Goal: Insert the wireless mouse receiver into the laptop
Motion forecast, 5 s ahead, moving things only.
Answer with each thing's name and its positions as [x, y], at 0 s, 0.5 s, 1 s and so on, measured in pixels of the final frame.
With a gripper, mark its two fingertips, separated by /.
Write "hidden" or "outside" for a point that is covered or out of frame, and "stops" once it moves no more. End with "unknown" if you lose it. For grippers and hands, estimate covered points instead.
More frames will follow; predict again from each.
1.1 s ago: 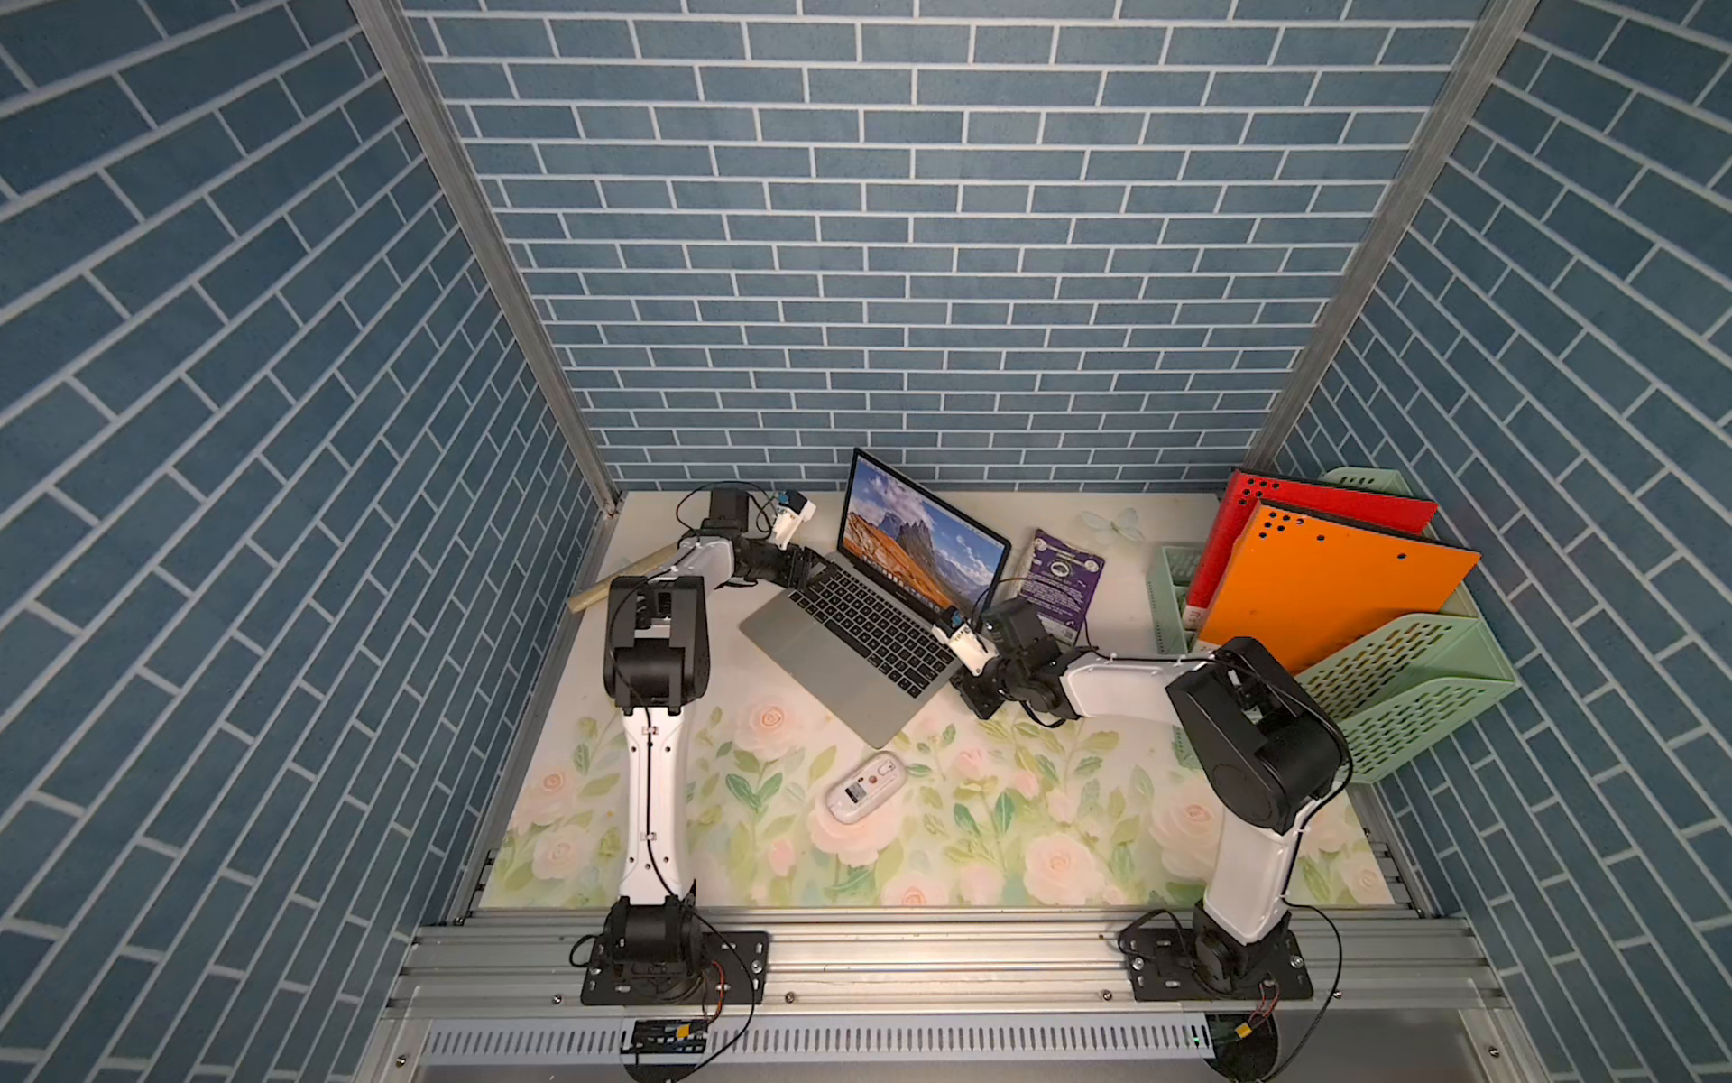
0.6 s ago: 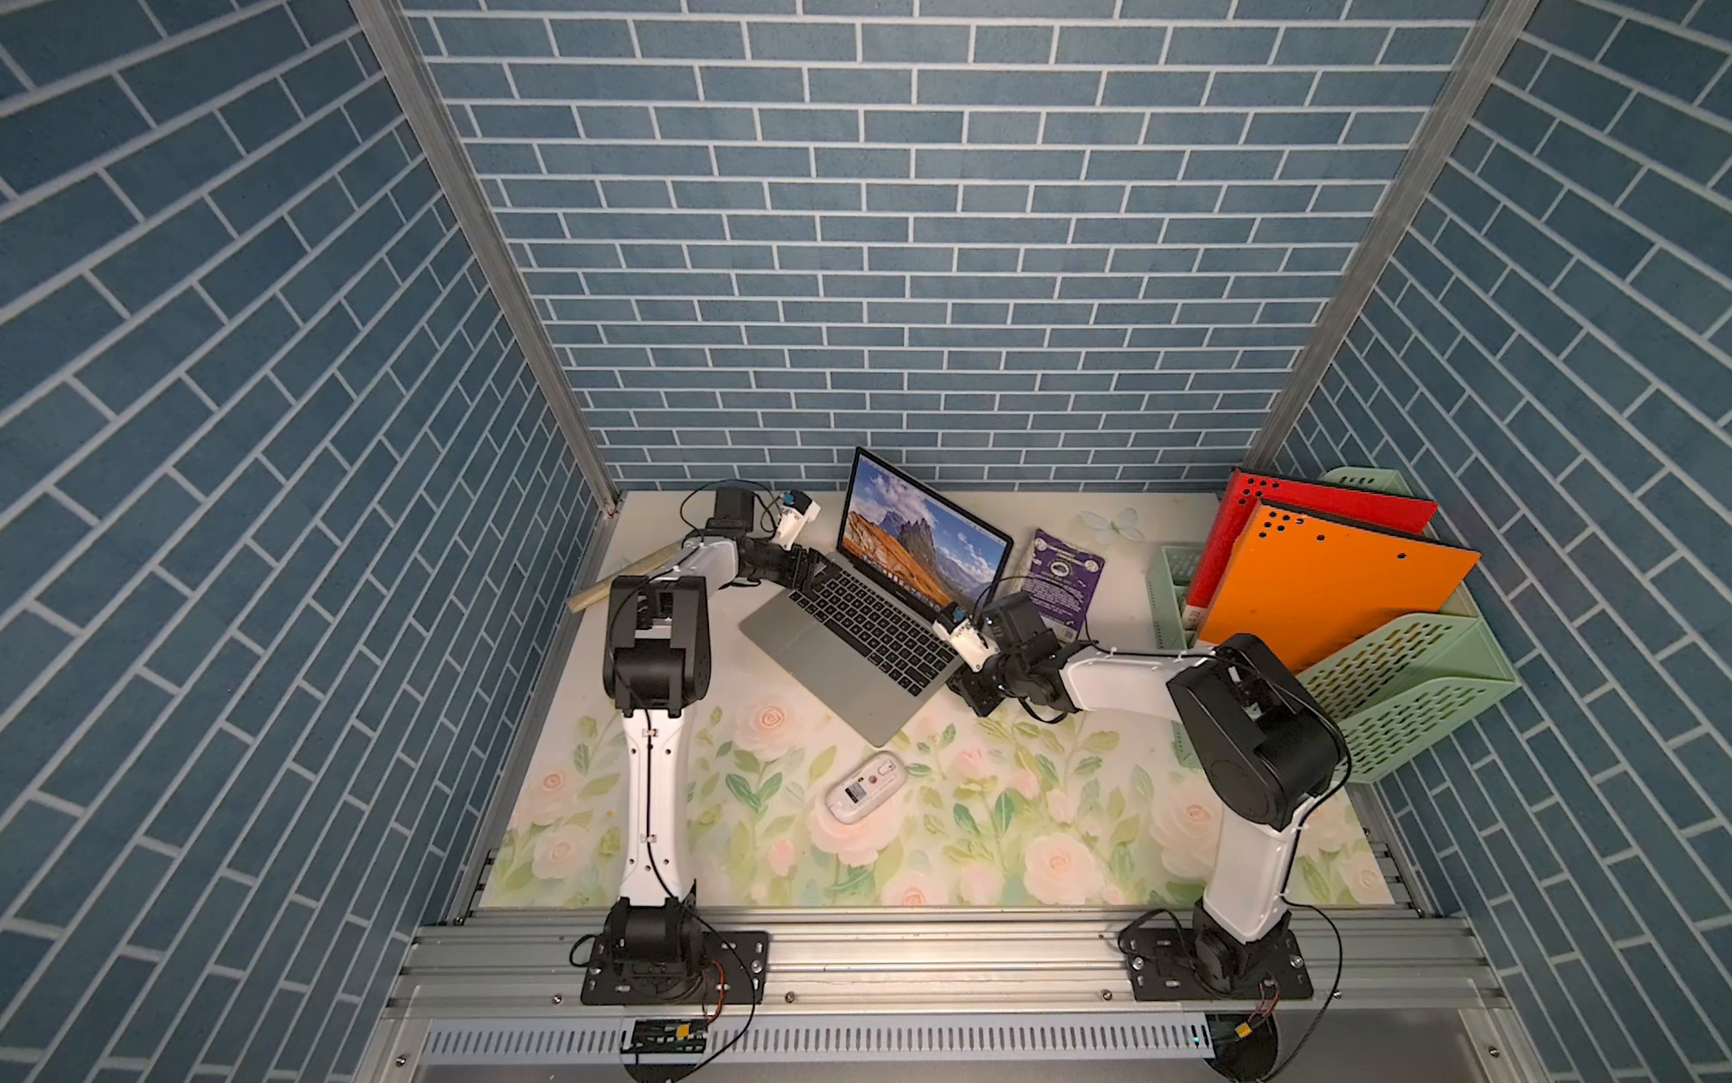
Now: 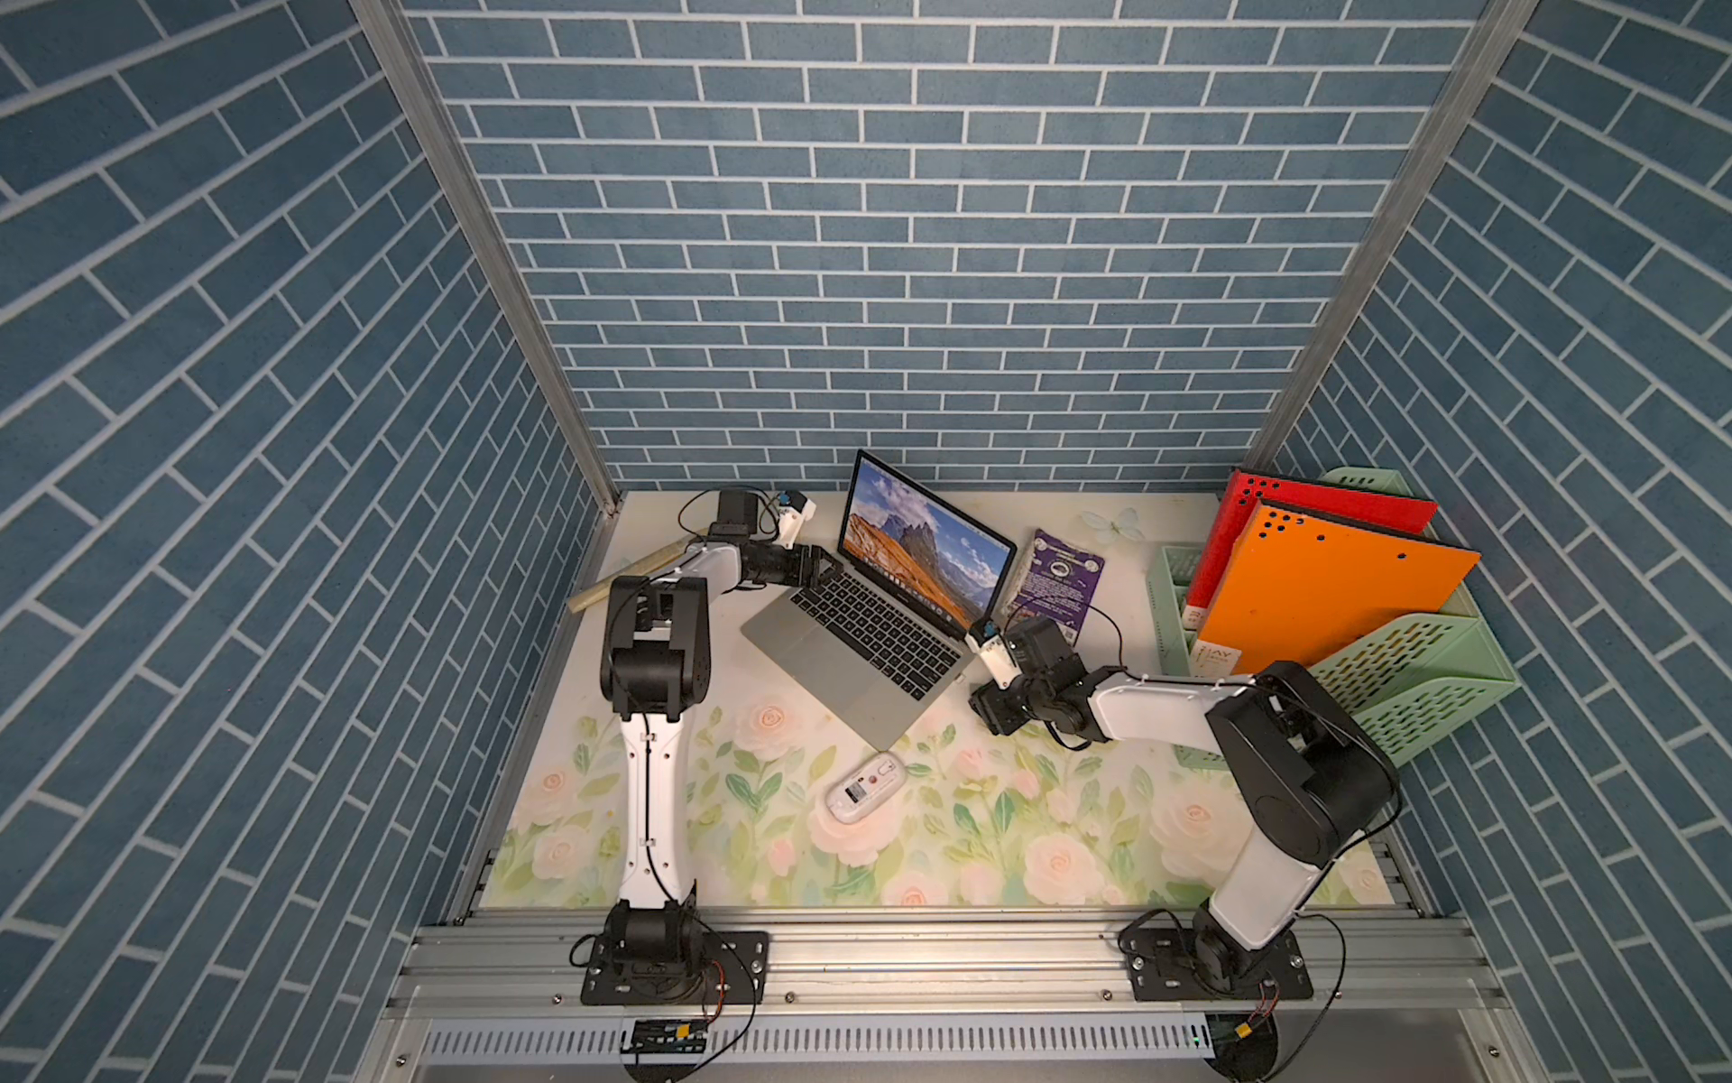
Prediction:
wireless mouse: [863, 785] [863, 785] [863, 785] [863, 785] [863, 785] [863, 785] [859, 781] [890, 773] [932, 782] [944, 791] [949, 784]
robot's left gripper: [818, 567]/[842, 570] [818, 567]/[842, 569] [818, 567]/[842, 569] [818, 567]/[842, 569] [801, 584]/[842, 581] [749, 636]/[799, 619] [734, 651]/[785, 632] [755, 676]/[804, 663] [833, 708]/[877, 711] [903, 814]/[932, 811] [941, 816]/[965, 815]
robot's right gripper: [972, 704]/[1003, 683] [964, 679]/[981, 669] [970, 692]/[991, 683] [959, 685]/[973, 679] [952, 718]/[996, 685] [849, 842]/[874, 767] [842, 817]/[863, 757] [860, 775]/[872, 754] [931, 744]/[941, 738] [940, 757]/[975, 738] [948, 771]/[968, 763]

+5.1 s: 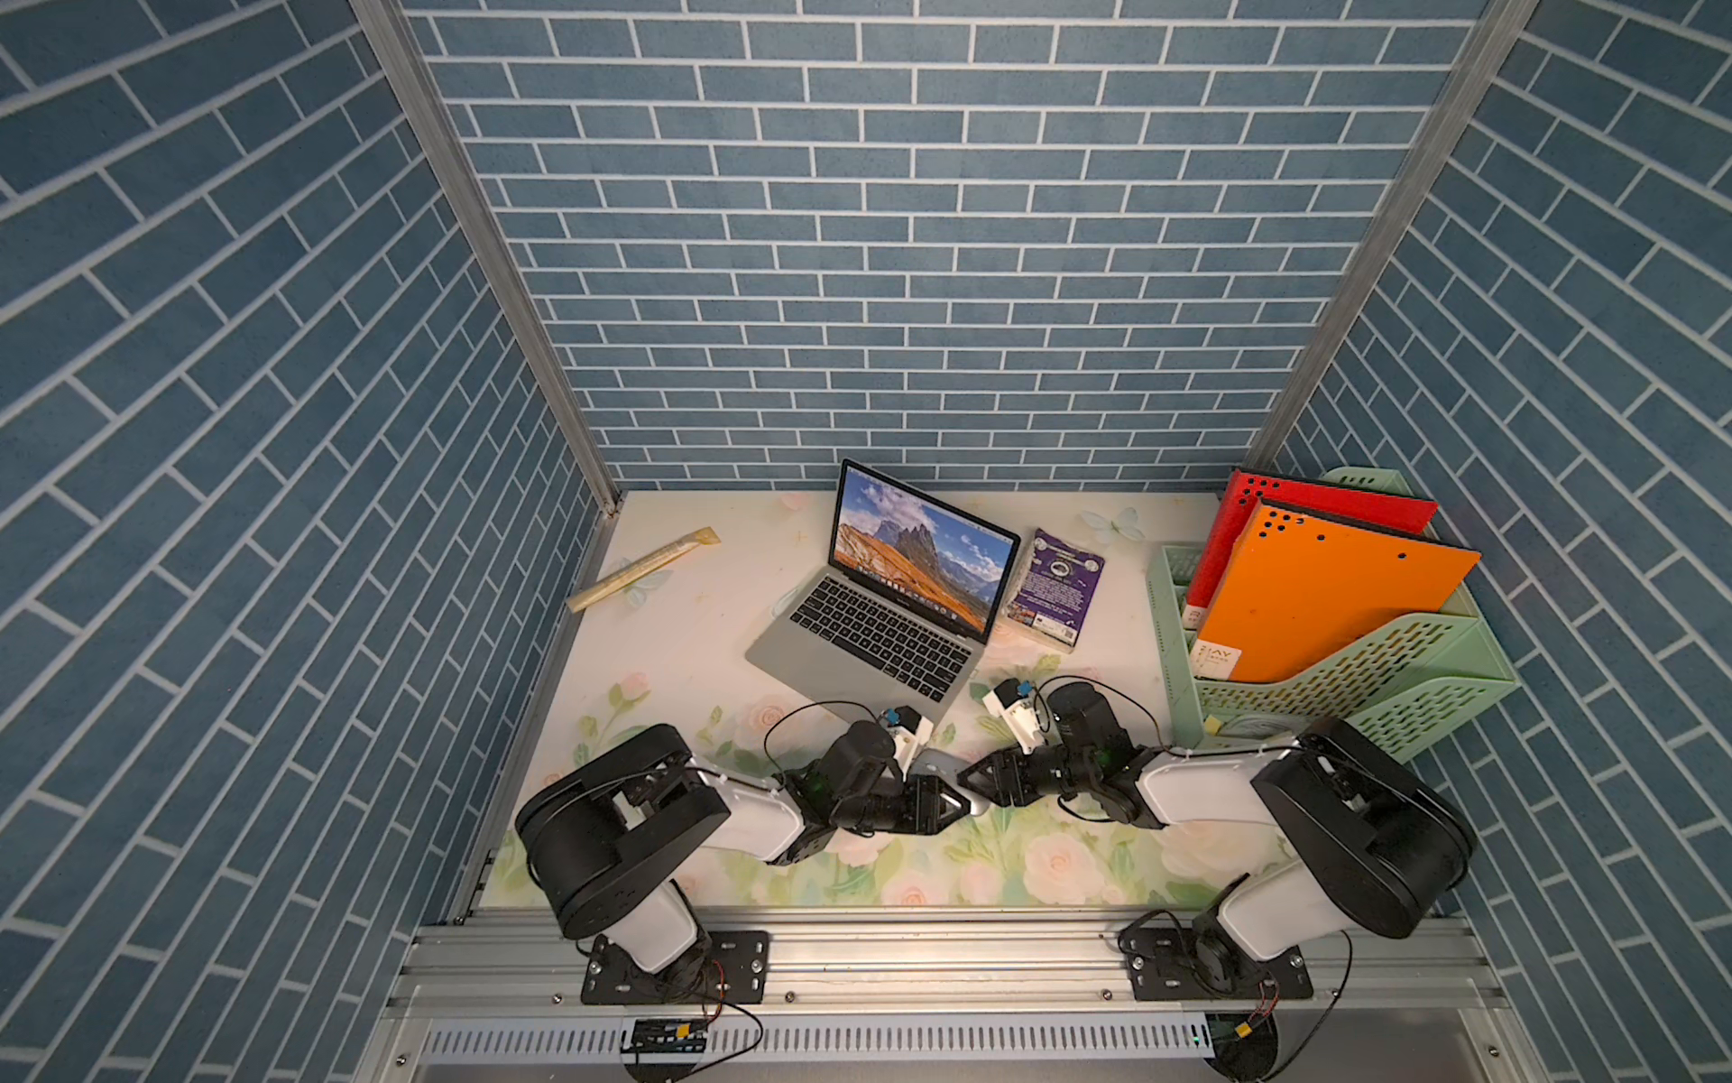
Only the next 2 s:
wireless mouse: [950, 782] [985, 758] stops
robot's left gripper: [945, 807]/[969, 807] [965, 757]/[985, 759] [926, 711]/[975, 719] [643, 616]/[711, 591] [666, 647]/[732, 638]
robot's right gripper: [959, 780]/[976, 773] [981, 792]/[992, 790] [1000, 737]/[1035, 735] [1156, 651]/[1222, 671] [1154, 642]/[1223, 648]

